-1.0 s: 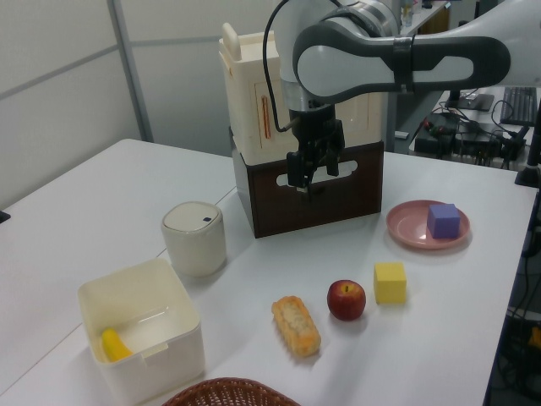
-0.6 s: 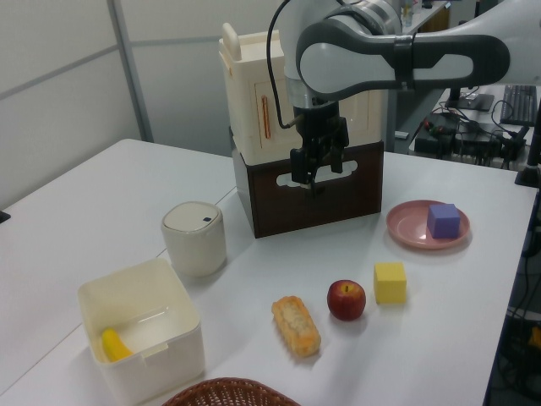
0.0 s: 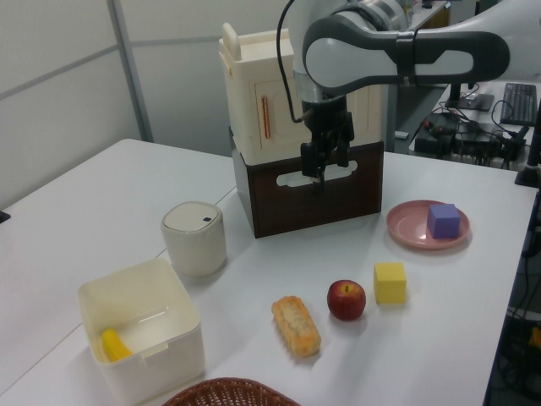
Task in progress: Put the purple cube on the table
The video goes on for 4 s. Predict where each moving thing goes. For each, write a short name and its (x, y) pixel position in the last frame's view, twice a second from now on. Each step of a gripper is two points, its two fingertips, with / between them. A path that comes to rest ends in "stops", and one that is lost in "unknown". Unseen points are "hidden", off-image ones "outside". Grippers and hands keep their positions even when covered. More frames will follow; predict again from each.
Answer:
purple cube: (443, 221) (443, 221) (443, 221) (443, 221) (443, 221) (443, 221) (441, 218) (407, 206) (356, 210)
gripper: (342, 166)/(321, 189) (364, 150)/(349, 172) (408, 141)/(405, 160) (431, 158)/(432, 177) (441, 187)/(443, 207) (443, 204)/(447, 223) (446, 213)/(448, 226) (418, 193)/(421, 207) (358, 206)/(355, 221)

